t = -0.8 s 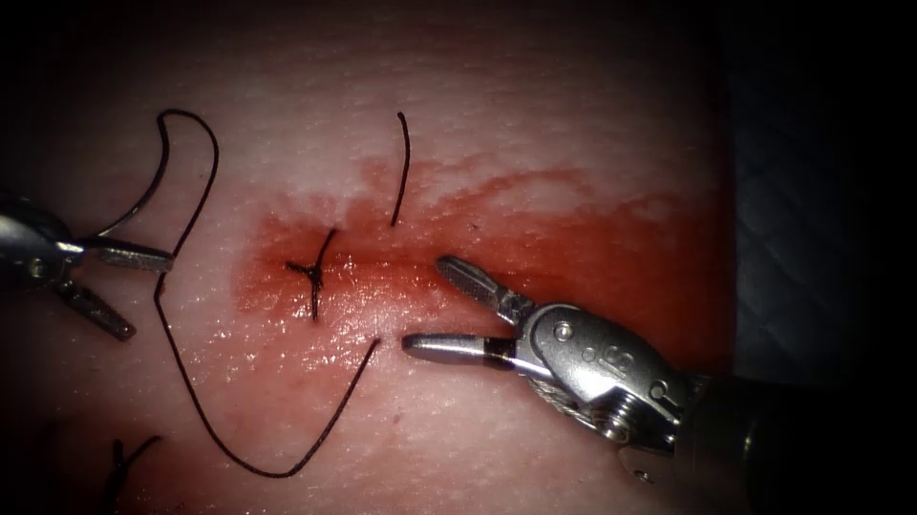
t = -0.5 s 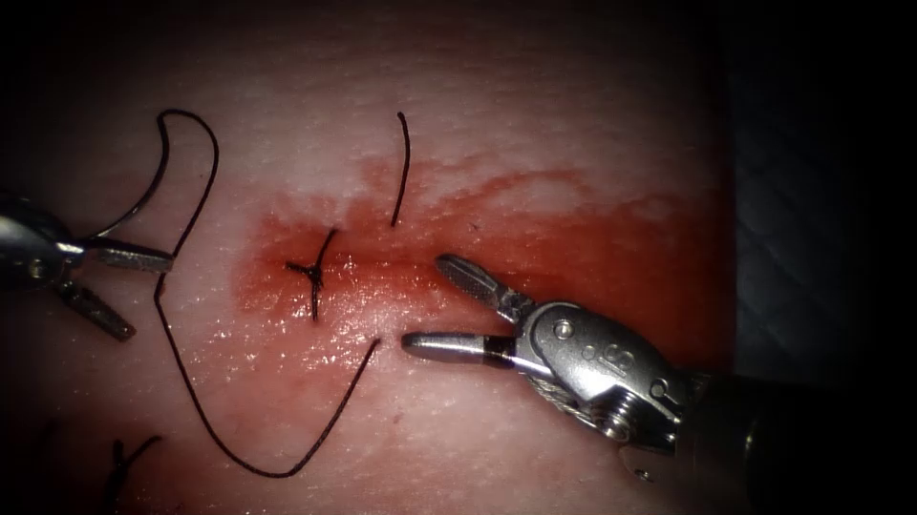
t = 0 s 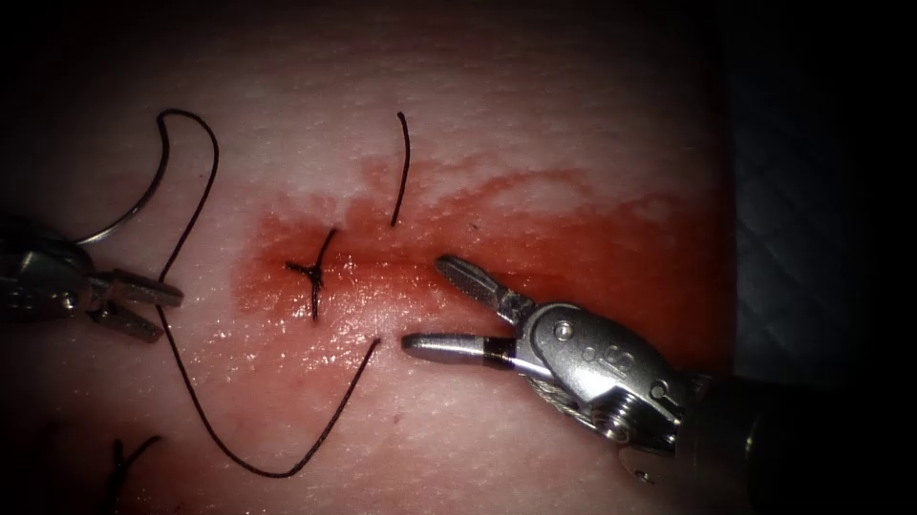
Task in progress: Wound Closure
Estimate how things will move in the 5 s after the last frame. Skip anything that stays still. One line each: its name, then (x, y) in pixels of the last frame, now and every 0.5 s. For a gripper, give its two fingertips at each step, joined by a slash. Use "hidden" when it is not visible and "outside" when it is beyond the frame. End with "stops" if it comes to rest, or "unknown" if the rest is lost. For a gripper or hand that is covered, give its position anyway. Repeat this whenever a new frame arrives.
black suture thread: (251, 308) (251, 308) (251, 307) (253, 305) (264, 300) (275, 295) (288, 296) (301, 299) (315, 303) (327, 298) (338, 295)
curved metal needle: (103, 222) (103, 222) (100, 225) (98, 227) (100, 226) (102, 225) (105, 225) (108, 225) (112, 225) (115, 224) (122, 224)
left gripper: (182, 298)/(158, 336) (196, 318)/(163, 365) (200, 337)/(178, 367) (209, 349)/(196, 366) (235, 335)/(224, 352) (260, 322)/(252, 338) (280, 323)/(273, 339) (296, 334)/(288, 350) (311, 345)/(304, 362) (313, 299)/(279, 375) (309, 245)/(257, 366)
right gripper: (438, 262)/(401, 343) (433, 266)/(397, 348) (433, 273)/(397, 356) (428, 277)/(391, 361) (402, 267)/(364, 358) (376, 257)/(336, 355) (355, 282)/(323, 363) (338, 329)/(319, 379) (321, 376)/(315, 395) (354, 375)/(349, 395) (386, 379)/(380, 401)

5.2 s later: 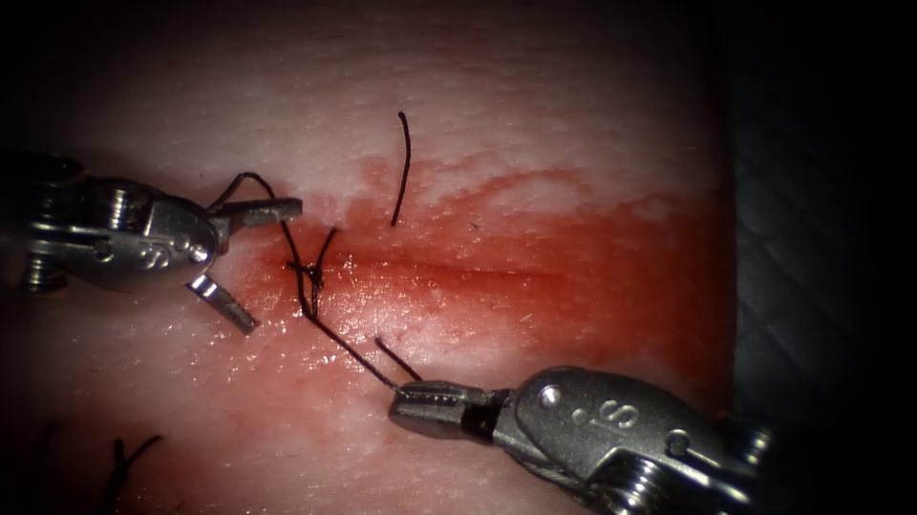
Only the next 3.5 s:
black suture thread: (340, 298) (342, 298) (341, 299) (341, 300) (337, 300) (349, 302) (341, 311) (330, 323)
curved metal needle: (132, 225) (140, 227) (140, 227) (140, 227) (139, 227) (131, 226) (121, 231) (112, 237)
left gripper: (301, 207)/(254, 328) (311, 239)/(289, 293) (328, 222)/(291, 312) (321, 260)/(315, 276) (291, 246)/(285, 262) (272, 248)/(266, 265) (242, 264)/(235, 283) (209, 283)/(202, 303)
right gripper: (396, 391)/(390, 413) (404, 386)/(398, 409) (404, 393)/(398, 415) (404, 398)/(398, 419) (401, 399)/(396, 421) (424, 353)/(398, 442) (479, 293)/(451, 387) (543, 230)/(517, 312)

